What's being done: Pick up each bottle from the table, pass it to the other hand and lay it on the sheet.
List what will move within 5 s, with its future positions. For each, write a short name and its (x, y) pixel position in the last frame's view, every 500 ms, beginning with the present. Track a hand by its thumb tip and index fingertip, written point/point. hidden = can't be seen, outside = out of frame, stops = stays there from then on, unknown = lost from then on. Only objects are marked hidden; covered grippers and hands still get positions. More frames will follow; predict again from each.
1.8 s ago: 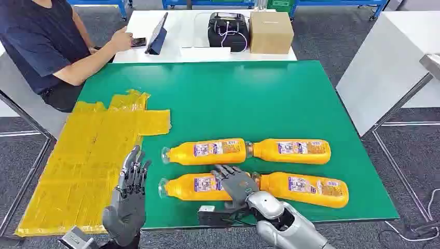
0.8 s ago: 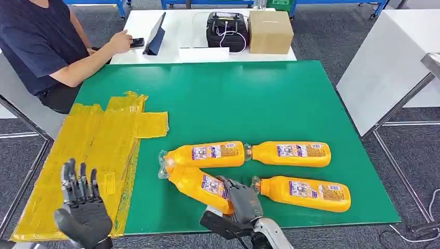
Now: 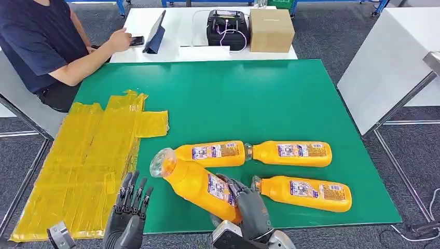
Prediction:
orange juice bottle: (199, 188) (177, 204) (159, 226) (160, 227) (160, 226) (132, 214) (93, 201) (95, 197) (105, 191) (121, 178) (133, 170)
left robot hand: (131, 230)/(129, 173) (151, 224)/(137, 175) (146, 235)/(138, 176) (145, 232)/(134, 191) (145, 226)/(132, 202) (140, 209)/(124, 195) (121, 204)/(108, 186) (118, 217)/(121, 183) (131, 208)/(140, 182) (150, 203)/(159, 170) (166, 203)/(172, 165)
right robot hand: (214, 218)/(217, 175) (210, 232)/(195, 186) (203, 246)/(176, 204) (203, 246)/(176, 206) (203, 247)/(178, 204) (209, 236)/(198, 185) (218, 214)/(225, 163) (228, 200)/(234, 151) (234, 180)/(236, 141) (232, 171)/(235, 138) (228, 166)/(232, 136)

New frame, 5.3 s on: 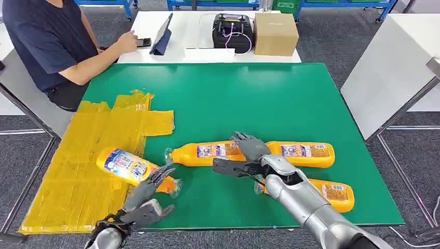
orange juice bottle: (135, 171) (152, 173) (152, 173) (152, 173) (152, 173) (152, 173) (152, 173) (152, 173) (152, 173) (147, 128) (141, 72)
orange juice bottle: (209, 154) (208, 155) (207, 155) (208, 153) (208, 151) (174, 159) (145, 170) (130, 196) (114, 222) (115, 221) (119, 212)
left robot hand: (172, 207)/(173, 166) (128, 215)/(148, 158) (100, 217)/(137, 153) (89, 217)/(129, 151) (85, 216)/(124, 151) (99, 222)/(102, 163) (112, 228)/(88, 176) (126, 235)/(100, 186) (140, 241)/(113, 197) (134, 241)/(123, 196) (124, 238)/(132, 191)
right robot hand: (225, 167)/(230, 138) (219, 170)/(222, 140) (217, 169)/(220, 140) (220, 169)/(221, 143) (221, 169)/(223, 142) (202, 181)/(202, 144) (184, 194)/(182, 149) (173, 214)/(165, 169) (162, 233)/(148, 189) (176, 240)/(167, 188) (197, 244)/(195, 182)
human hand (person's right) on the left: (133, 30)/(140, 41) (131, 28)/(137, 37) (130, 29)/(137, 39) (130, 30)/(137, 40) (130, 30)/(137, 40) (129, 28)/(137, 38) (130, 34)/(137, 43) (139, 72)/(144, 81) (147, 110)/(151, 119) (138, 95)/(144, 105) (124, 66)/(134, 78)

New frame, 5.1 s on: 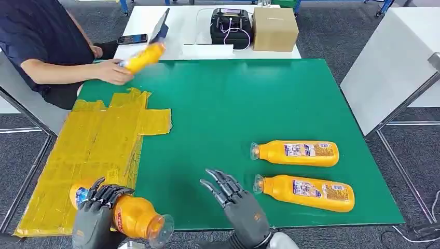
orange juice bottle: (140, 61) (133, 41) stops
orange juice bottle: (120, 210) (111, 202) (106, 186) (113, 181) (117, 177) (115, 144) (99, 56) (108, 43) (112, 44) stops
orange juice bottle: (306, 193) (306, 193) (306, 193) (306, 193) (306, 193) (306, 193) (306, 193) (304, 188) (295, 189) (263, 162) (215, 154)
left robot hand: (122, 237)/(133, 191) (121, 227)/(127, 184) (127, 206)/(124, 169) (134, 198)/(129, 163) (137, 193)/(133, 159) (105, 178)/(115, 132) (91, 175)/(106, 123) (88, 169)/(104, 115) (76, 171)/(98, 120) (105, 190)/(115, 136) (142, 209)/(139, 148)
right robot hand: (201, 244)/(201, 181) (231, 239)/(231, 176) (283, 221)/(281, 167) (304, 224)/(298, 171) (315, 224)/(307, 174) (316, 216)/(316, 175) (319, 211)/(323, 175) (321, 206)/(323, 176) (315, 208)/(314, 179) (280, 189)/(285, 154) (237, 184)/(241, 143)
human hand (person's right) on the left: (121, 61)/(132, 72) (130, 55)/(138, 63) (118, 56)/(127, 69) (107, 110)/(101, 123) (102, 150)/(86, 164) (95, 123)/(88, 147) (97, 67)/(106, 80) (108, 60)/(121, 71) (100, 32)/(100, 28) (102, 39)/(106, 39) (107, 50)/(115, 55)

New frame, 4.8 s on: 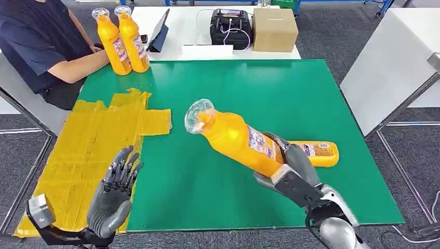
orange juice bottle: (241, 141) (177, 175) (150, 204) (149, 206) (149, 208) (131, 182) (127, 175) (123, 168) (120, 166) (116, 162) (98, 138)
left robot hand: (129, 204)/(129, 147) (162, 217)/(153, 149) (161, 228)/(155, 151) (162, 227)/(155, 166) (163, 226)/(155, 180) (141, 203)/(139, 164) (141, 196)/(139, 159) (141, 189)/(139, 155) (148, 180)/(146, 141) (152, 176)/(143, 126) (144, 185)/(140, 124)
right robot hand: (256, 175)/(265, 134) (210, 199)/(205, 156) (196, 221)/(181, 177) (195, 225)/(179, 180) (195, 229)/(177, 184) (229, 195)/(234, 146) (274, 181)/(276, 133) (319, 167)/(318, 121) (337, 172)/(334, 130) (326, 180)/(322, 142) (309, 172)/(307, 141)
human hand (person's right) on the left: (107, 50)/(115, 55) outside outside outside outside outside outside (93, 40)/(100, 45) (81, 83)/(86, 93) (101, 130)/(88, 144) (89, 120)/(79, 139)

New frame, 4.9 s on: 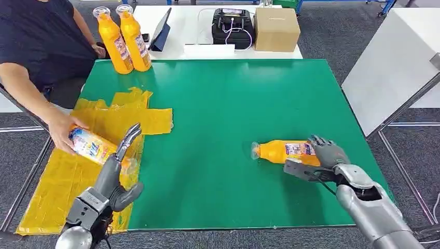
orange juice bottle: (98, 149) (98, 94) (97, 50) stops
orange juice bottle: (298, 153) (294, 154) (281, 152) (228, 144) (183, 169) (158, 197) (153, 205) (151, 203) (143, 187) (112, 171) (108, 171)
left robot hand: (141, 185)/(139, 125) (154, 183)/(143, 122) (162, 185)/(144, 124) (153, 203)/(134, 142) (165, 215)/(144, 151) (167, 221)/(153, 151) (167, 224)/(153, 158) (167, 219)/(154, 175) (169, 197)/(158, 166) (137, 188)/(139, 154) (139, 188)/(132, 151)
right robot hand: (309, 172)/(308, 140) (306, 173)/(305, 144) (292, 173)/(294, 144) (237, 174)/(247, 139) (203, 198)/(203, 155) (188, 222)/(178, 176) (184, 229)/(171, 183) (185, 231)/(173, 182) (189, 234)/(193, 170) (228, 240)/(220, 161) (250, 238)/(228, 157)
human hand (person's right) on the left: (88, 127)/(76, 147) (92, 92)/(92, 106) (95, 63)/(106, 74) outside outside outside outside outside outside outside outside

